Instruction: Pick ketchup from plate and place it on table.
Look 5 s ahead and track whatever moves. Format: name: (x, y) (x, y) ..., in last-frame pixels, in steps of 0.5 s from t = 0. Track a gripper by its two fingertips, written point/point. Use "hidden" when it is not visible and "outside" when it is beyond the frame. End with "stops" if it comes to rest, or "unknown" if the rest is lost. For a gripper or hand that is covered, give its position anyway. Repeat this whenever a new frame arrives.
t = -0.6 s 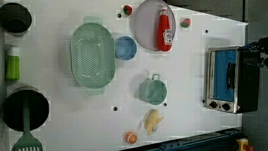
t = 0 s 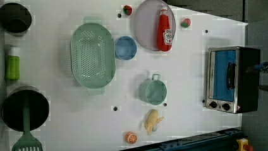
red ketchup bottle: (164, 30) (164, 30) (164, 30) (164, 30) (164, 30) (164, 30) (164, 25) (164, 23) (190, 27) (216, 32) (243, 36)
black robot gripper: (246, 70)/(258, 87) (228, 59)/(240, 76) (208, 53)/(220, 66) (191, 46)/(205, 55) (178, 41)/(191, 47) (163, 39)/(176, 44) (157, 34)/(167, 37) (155, 33)/(165, 36) (179, 38)/(189, 41) (205, 42)/(215, 46) (230, 47)/(240, 50)

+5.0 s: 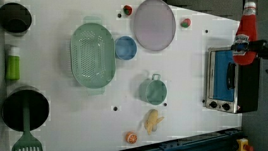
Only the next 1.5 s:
red ketchup bottle: (245, 36) (222, 48) (199, 59) (178, 70)
black robot gripper: (232, 47)/(242, 51) (211, 57)/(221, 60) (190, 66)/(199, 69) (172, 75)/(180, 76)

